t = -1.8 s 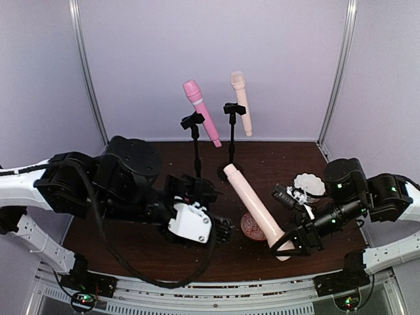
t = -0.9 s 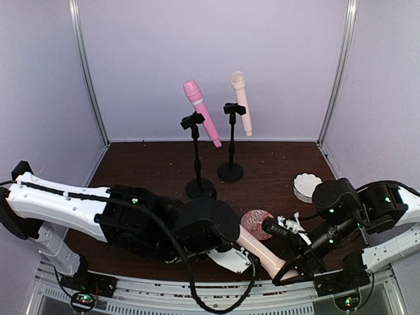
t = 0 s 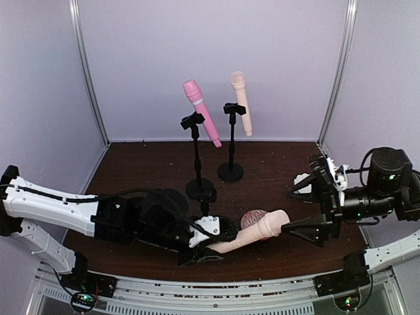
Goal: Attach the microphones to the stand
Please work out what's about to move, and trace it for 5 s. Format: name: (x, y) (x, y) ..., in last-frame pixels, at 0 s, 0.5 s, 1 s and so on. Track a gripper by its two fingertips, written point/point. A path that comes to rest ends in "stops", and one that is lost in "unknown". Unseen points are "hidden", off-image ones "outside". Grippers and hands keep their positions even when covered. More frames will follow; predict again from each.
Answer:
pale peach microphone: (252, 232) (253, 230) (269, 208) (287, 186) (301, 171) (292, 177) (281, 184) (270, 189) (257, 194) (257, 192) (253, 195)
robot's left gripper: (221, 244)/(222, 256) (224, 245)/(225, 257) (221, 237)/(223, 255) (188, 210)/(201, 223) (197, 204)/(209, 212) (199, 202)/(209, 207) (204, 202)/(210, 206) (206, 202)/(211, 207) stops
robot's right gripper: (280, 231)/(281, 197) (259, 241)/(259, 216) (259, 233)/(260, 215) (306, 177)/(312, 164) (312, 171)/(321, 161) (299, 180)/(308, 168) (292, 184)/(300, 170) (281, 193)/(287, 178) (262, 198)/(270, 182) (266, 193)/(274, 177) (258, 202)/(266, 185)

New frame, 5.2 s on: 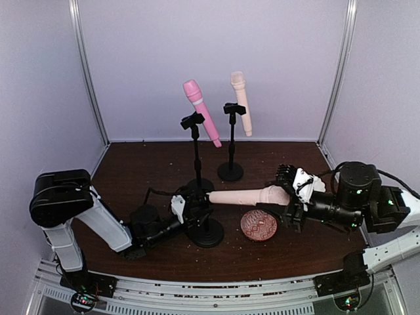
pale peach microphone: (251, 197) (242, 191) (236, 185) (232, 188) (229, 194) (229, 197) (238, 193) (240, 189) (237, 185) stops
robot's left gripper: (207, 204)/(212, 209) (205, 203)/(210, 207) (206, 204)/(210, 209) (206, 204)/(211, 209) (206, 204)/(211, 209) (205, 204)/(211, 210) (207, 193)/(213, 198) stops
robot's right gripper: (258, 204)/(265, 186) (245, 199)/(254, 184) (239, 187)/(250, 175) (236, 190)/(247, 175) (236, 200)/(247, 186) (249, 210)/(257, 194) (256, 204)/(264, 188) (254, 195)/(262, 180) (245, 191)/(253, 175) (241, 190)/(251, 177) (245, 188)/(255, 178)

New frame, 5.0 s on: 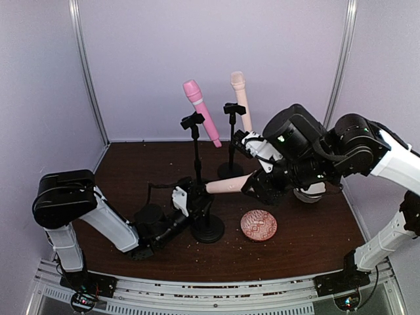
pale peach microphone: (236, 184) (232, 185) (227, 186) (222, 186) (215, 186) (210, 187) (210, 188) (190, 175) (177, 165) (170, 167) (170, 167)
black microphone stand: (206, 214) (206, 214) (206, 214) (206, 213) (206, 213) (205, 213) (204, 213) (177, 200) (168, 194) (168, 198) (168, 198)
robot's left gripper: (208, 193)/(214, 197) (208, 194)/(214, 198) (207, 194)/(213, 198) (206, 193)/(212, 197) (205, 193)/(211, 197) (205, 193)/(211, 197) (205, 194)/(211, 198) (181, 180)/(186, 184) (167, 171)/(172, 174) (153, 179)/(166, 187) (130, 171)/(150, 182)
robot's right gripper: (245, 189)/(255, 178) (239, 191)/(248, 178) (234, 194)/(242, 181) (228, 196)/(236, 183) (220, 197)/(227, 185) (214, 198)/(222, 186) (215, 198)/(225, 185) (240, 183)/(263, 159) (263, 200)/(287, 178) (280, 188)/(308, 173) (300, 165)/(331, 161)

